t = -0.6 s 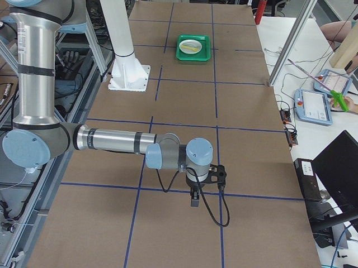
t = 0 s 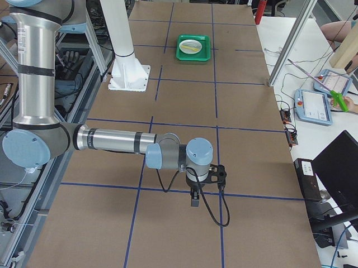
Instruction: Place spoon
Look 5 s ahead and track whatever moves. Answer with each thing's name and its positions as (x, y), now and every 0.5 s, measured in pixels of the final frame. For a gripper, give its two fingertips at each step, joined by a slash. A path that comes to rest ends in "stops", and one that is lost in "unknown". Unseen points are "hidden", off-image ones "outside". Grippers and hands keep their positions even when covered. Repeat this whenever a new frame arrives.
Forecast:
left gripper: outside outside outside (200, 33)/(201, 32) (198, 37)/(198, 35) (194, 42)/(194, 41) (191, 46)/(191, 44) (189, 48)/(189, 46) stops

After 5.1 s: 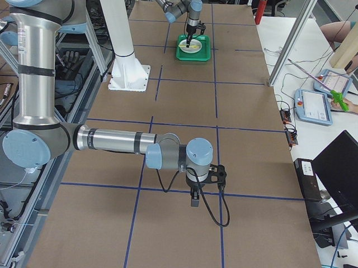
yellow plastic spoon: (191, 46) (192, 51) (193, 55) stops
left gripper: (187, 47)/(187, 46) (189, 52)/(189, 50) (191, 56)/(191, 55) (197, 48)/(197, 46) (205, 34)/(205, 33) (209, 27)/(209, 25) outside outside outside outside outside

